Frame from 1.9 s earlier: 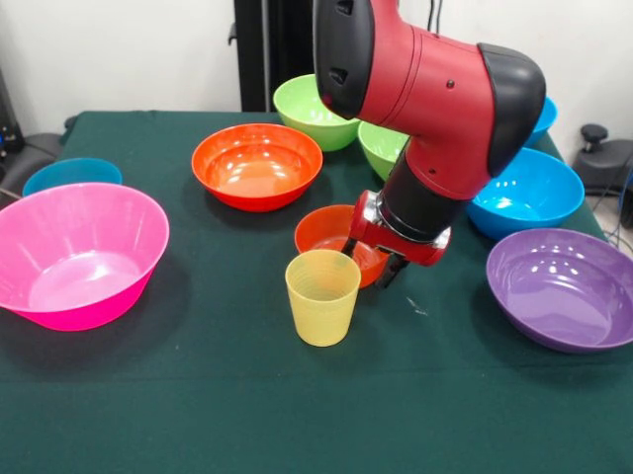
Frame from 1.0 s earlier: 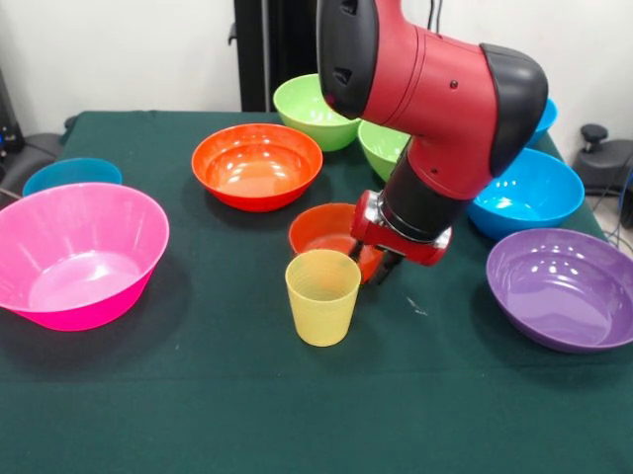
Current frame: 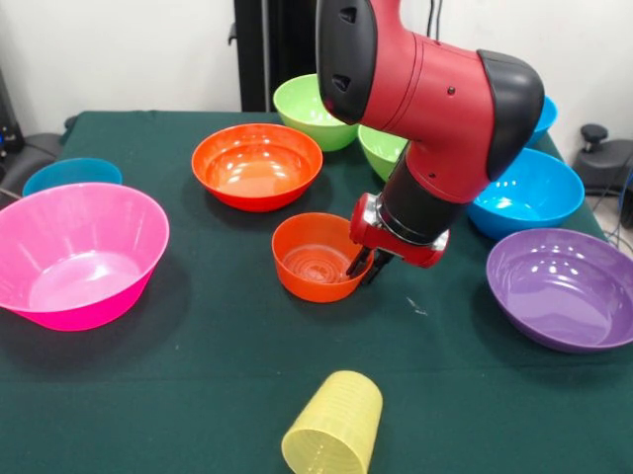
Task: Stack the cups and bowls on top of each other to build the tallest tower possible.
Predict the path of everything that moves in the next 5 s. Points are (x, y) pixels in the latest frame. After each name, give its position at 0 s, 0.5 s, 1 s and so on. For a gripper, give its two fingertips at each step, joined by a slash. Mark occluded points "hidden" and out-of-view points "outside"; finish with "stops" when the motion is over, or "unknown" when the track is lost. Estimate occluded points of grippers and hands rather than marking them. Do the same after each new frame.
yellow plastic cup: (334, 432) (301, 416) (248, 382) (217, 349) (216, 347) (224, 358) (239, 375) (250, 385) (249, 384) (246, 382) (245, 381)

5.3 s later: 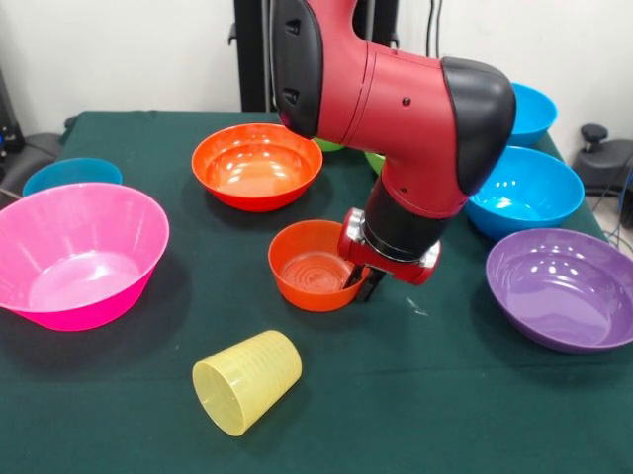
small orange bowl: (318, 265) (322, 273) stops
gripper: (355, 300)/(355, 300) (362, 313)/(362, 313) (365, 315)/(357, 312) (374, 322)/(341, 309) (374, 322)/(341, 309) (377, 304)/(344, 291) (380, 278)/(346, 264) (366, 272)/(329, 258) (323, 267)/(288, 253) (324, 272)/(290, 259) (354, 257)/(319, 246)

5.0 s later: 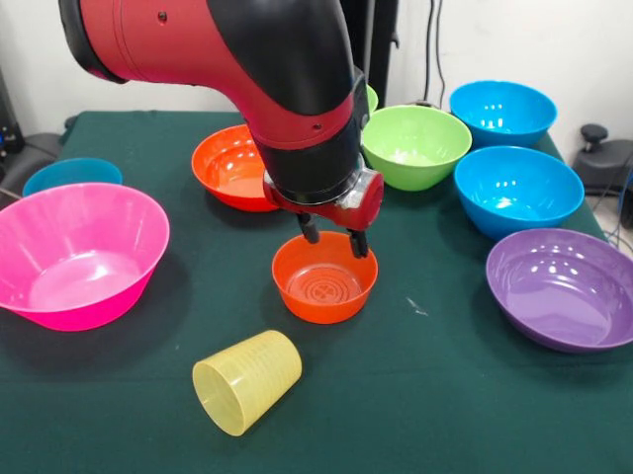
gripper: (354, 257)/(319, 246) (351, 238)/(316, 228) (328, 194)/(293, 185) (304, 189)/(268, 179) (258, 249)/(223, 237) (240, 293)/(207, 282) (247, 300)/(215, 290) (243, 303)/(210, 293) (227, 306)/(193, 294) (195, 312)/(159, 298) (186, 322)/(151, 308)

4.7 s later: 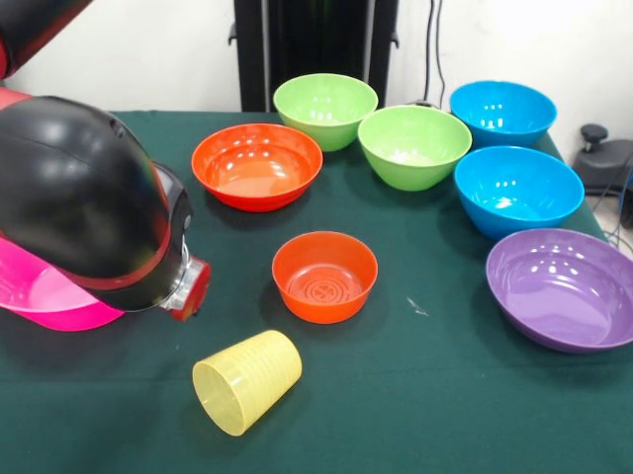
gripper: (187, 314)/(151, 300) (193, 329)/(158, 316) (217, 342)/(181, 330) (208, 320)/(171, 305) (165, 313)/(127, 295) (146, 316)/(108, 297) (150, 315)/(111, 295) (168, 300)/(128, 277) (179, 284)/(138, 259) (193, 289)/(147, 269) (172, 258)/(117, 251)

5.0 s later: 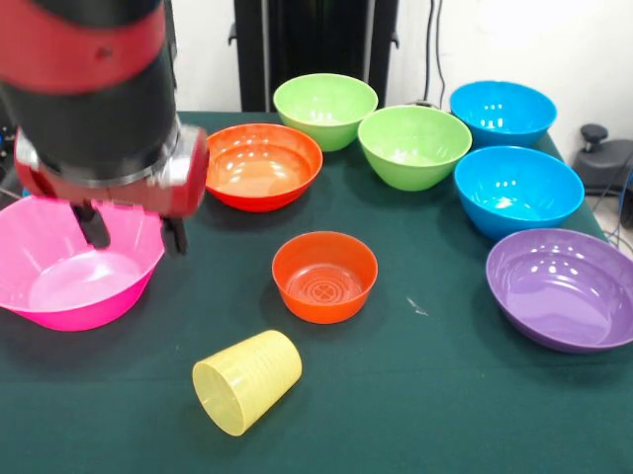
gripper: (186, 215)/(131, 208) (245, 205)/(194, 194) (291, 224)/(244, 217) (316, 204)/(273, 198) (351, 172)/(311, 164) (388, 155)/(349, 147) (388, 132)/(350, 127) (353, 114)/(318, 109) (362, 126)/(329, 123) (380, 133)/(347, 132) (377, 140)/(345, 139)

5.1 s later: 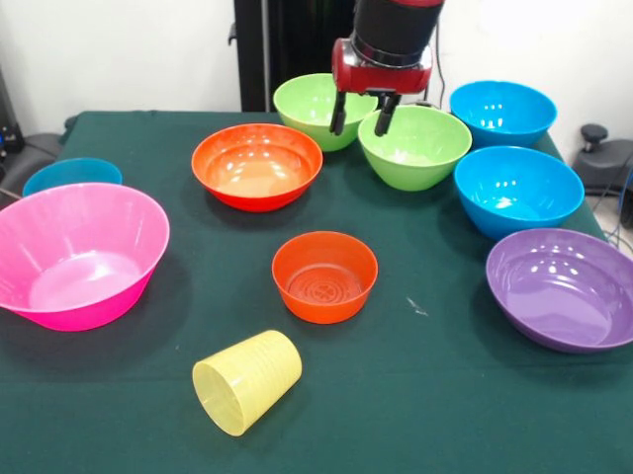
gripper: (377, 137)/(345, 136) (369, 153)/(338, 152) (368, 170)/(339, 169) (365, 167)/(336, 165) (396, 151)/(365, 150) (450, 148)/(421, 149) (455, 150)/(429, 151) (424, 149)/(396, 148) (413, 147)/(385, 145) (407, 150)/(379, 147) (405, 150)/(377, 147)

